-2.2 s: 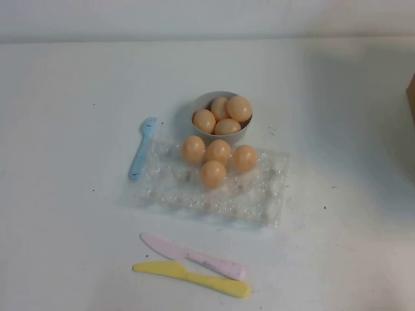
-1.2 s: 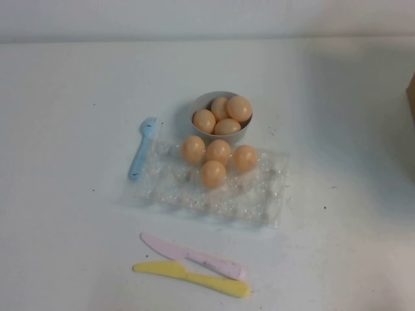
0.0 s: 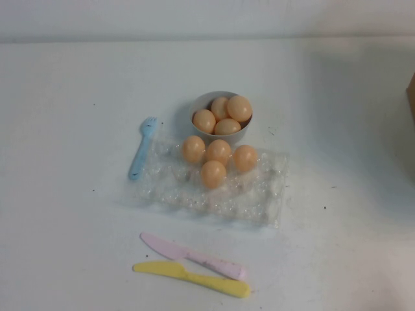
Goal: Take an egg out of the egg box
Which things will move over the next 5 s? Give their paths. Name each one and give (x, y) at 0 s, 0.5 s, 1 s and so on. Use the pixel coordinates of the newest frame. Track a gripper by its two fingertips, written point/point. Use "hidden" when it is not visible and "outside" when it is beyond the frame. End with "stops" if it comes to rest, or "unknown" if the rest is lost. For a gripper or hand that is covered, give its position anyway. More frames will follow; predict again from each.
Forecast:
robot's left gripper: outside outside (46, 157)/(46, 157) (146, 116)/(146, 116) (176, 125)/(176, 126) (186, 120)/(184, 145) (192, 118)/(186, 147) (200, 129)/(193, 156) (193, 129)/(186, 156) (197, 139)/(191, 164) (196, 141)/(193, 154)

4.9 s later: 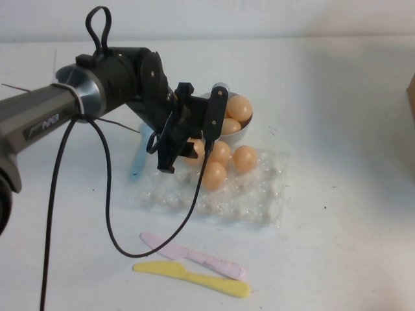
brown egg: (193, 152) (195, 150) (194, 155) (193, 159) (194, 152) (202, 109) (209, 100) (208, 97) stops
robot's left gripper: (196, 142)/(193, 156) (197, 134)/(194, 158) (197, 139)/(193, 165) (195, 150)/(192, 169) (197, 142)/(194, 161) (203, 100)/(204, 119) (209, 87)/(217, 104) (211, 61)/(219, 85) (179, 59)/(179, 59) (108, 156)/(108, 156) (65, 225)/(65, 225)

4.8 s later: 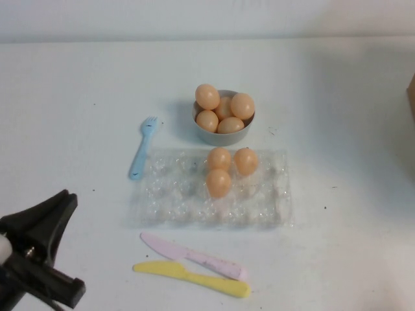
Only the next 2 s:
robot's left gripper: (73, 199)/(74, 199) (72, 259)/(72, 259) (56, 279)/(56, 279) outside outside

